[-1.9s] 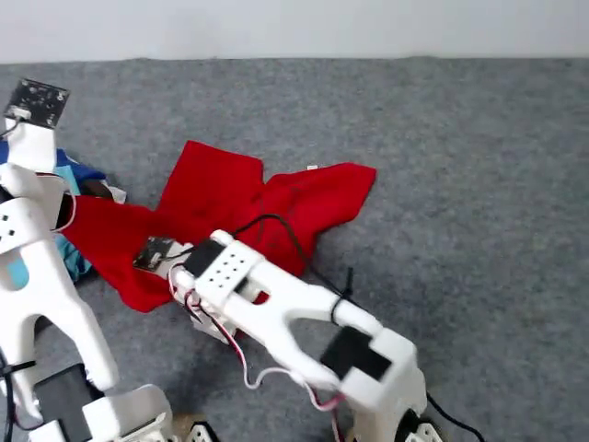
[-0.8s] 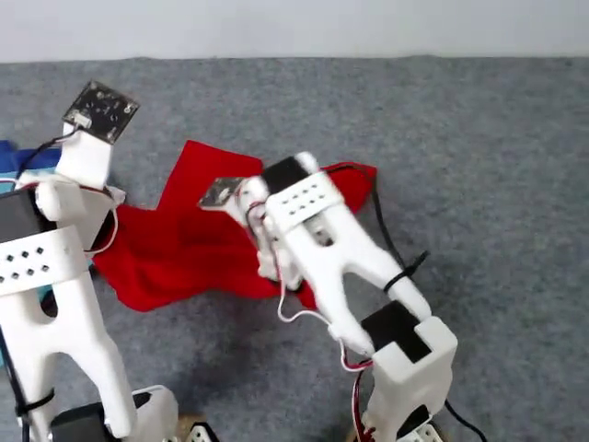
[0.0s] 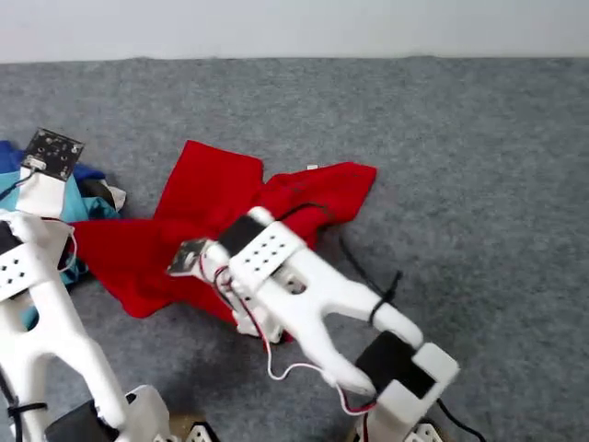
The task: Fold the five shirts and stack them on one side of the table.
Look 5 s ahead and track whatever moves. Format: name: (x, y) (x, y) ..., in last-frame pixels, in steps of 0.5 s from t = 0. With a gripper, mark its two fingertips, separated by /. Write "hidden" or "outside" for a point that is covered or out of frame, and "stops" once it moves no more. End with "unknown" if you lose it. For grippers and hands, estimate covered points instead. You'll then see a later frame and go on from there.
red shirt: (221, 237) (221, 237) (221, 236) (221, 221) (242, 211) (278, 202) (282, 217) (279, 237) (280, 249) (286, 227) (280, 214)
left gripper: (51, 232)/(54, 234) (51, 230)/(54, 232) (51, 231)/(54, 233) (72, 186)/(76, 188) (54, 127)/(58, 130) (9, 60)/(13, 63) (19, 49)/(21, 55) (42, 54)/(43, 61) (81, 56)/(81, 65) (144, 38)/(143, 45) (156, 32)/(155, 38)
right gripper: (279, 336)/(289, 320) (271, 344)/(276, 337) (281, 324)/(284, 319) (319, 248)/(322, 243) (418, 175)/(421, 170) (558, 104)/(560, 99) (558, 116)/(561, 110) (524, 149)/(528, 141) (489, 167)/(494, 158) (453, 129)/(457, 122) (431, 113)/(435, 106)

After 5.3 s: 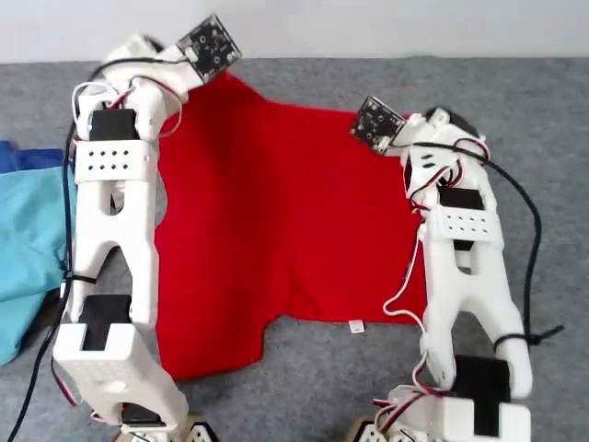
red shirt: (278, 217) (276, 242) (275, 268) (275, 269) (276, 244) (276, 247) (274, 268) (274, 274) stops
left gripper: (170, 57)/(168, 63) (170, 153)/(171, 158) (169, 250)/(173, 253) (154, 236)/(157, 239) (141, 164)/(144, 167) (160, 171)/(162, 175) (168, 215)/(171, 219) (169, 313)/(173, 316) (158, 343)/(162, 344) (152, 316)/(161, 320) (146, 289)/(160, 297)
right gripper: (425, 123)/(429, 117) (425, 190)/(429, 185) (425, 256)/(429, 253) (416, 225)/(420, 222) (416, 145)/(420, 139) (423, 138)/(426, 131) (420, 232)/(423, 228) (420, 289)/(423, 286) (414, 315)/(418, 312) (412, 295)/(421, 290) (409, 276)/(424, 269)

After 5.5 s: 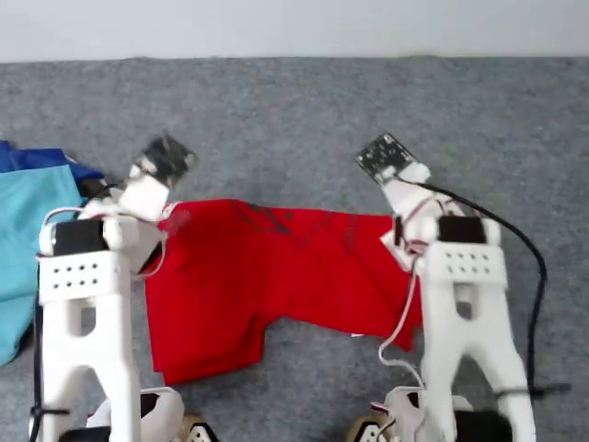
left gripper: (140, 262)/(158, 273) (149, 249)/(166, 259) (158, 236)/(174, 245) (159, 228)/(172, 236) (159, 231)/(168, 236) (160, 235)/(168, 239) (160, 235)/(168, 239) (160, 236)/(168, 239) (160, 236)/(168, 239) (159, 242)/(166, 246) (102, 261)/(110, 265)
right gripper: (407, 256)/(427, 247) (408, 234)/(430, 228) (410, 211)/(433, 208) (407, 210)/(430, 208) (419, 217)/(441, 217) (417, 227)/(432, 228) (414, 229)/(424, 230) (423, 222)/(431, 223) (427, 213)/(434, 214) (419, 217)/(431, 218) (378, 236)/(392, 232)

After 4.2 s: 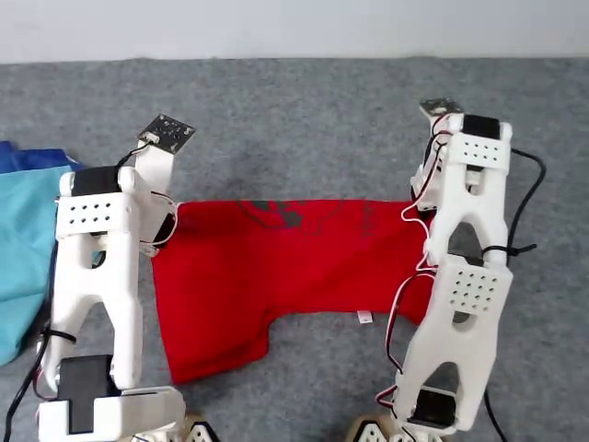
left gripper: (160, 236)/(168, 239) (158, 247)/(166, 250) (65, 271)/(74, 275) outside outside outside outside outside outside outside outside
right gripper: (425, 216)/(433, 217) (414, 217)/(429, 218) (354, 249)/(367, 241) (280, 296)/(293, 281) (247, 334)/(258, 315) (230, 357)/(240, 336) (202, 378)/(212, 355) (202, 376)/(208, 364) (201, 366)/(204, 361) (206, 323)/(209, 317) (214, 289)/(218, 284)

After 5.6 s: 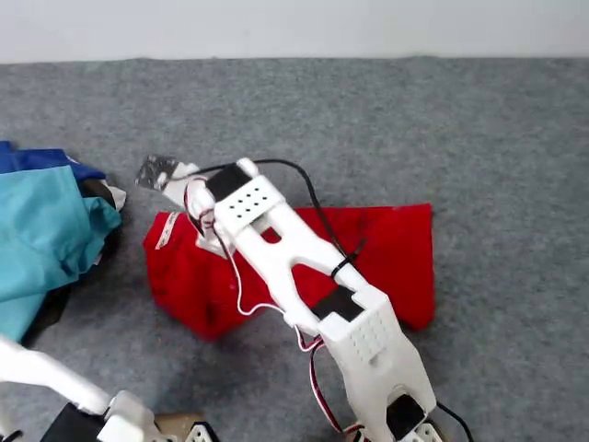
right gripper: (224, 249)/(228, 243) (216, 302)/(225, 287) (214, 315)/(225, 295) (214, 326)/(225, 306) (193, 348)/(199, 337) (202, 300)/(207, 292) (220, 259)/(225, 253) (232, 253)/(238, 245) (214, 284)/(221, 274) (197, 314)/(204, 302) (212, 297)/(219, 286)

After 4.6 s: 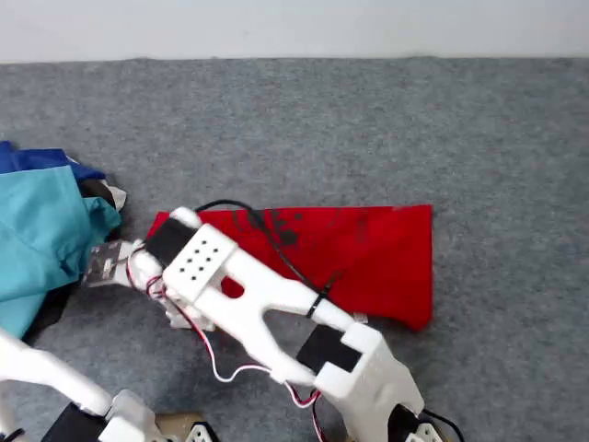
right gripper: (193, 320)/(201, 308) (217, 291)/(224, 280) (241, 262)/(247, 253) (197, 256)/(204, 243) (195, 273)/(202, 262) (192, 275)/(198, 265) (189, 278)/(194, 269) (184, 268)/(190, 259) (186, 243)/(192, 234) (200, 225)/(206, 216) (208, 214)/(214, 205)

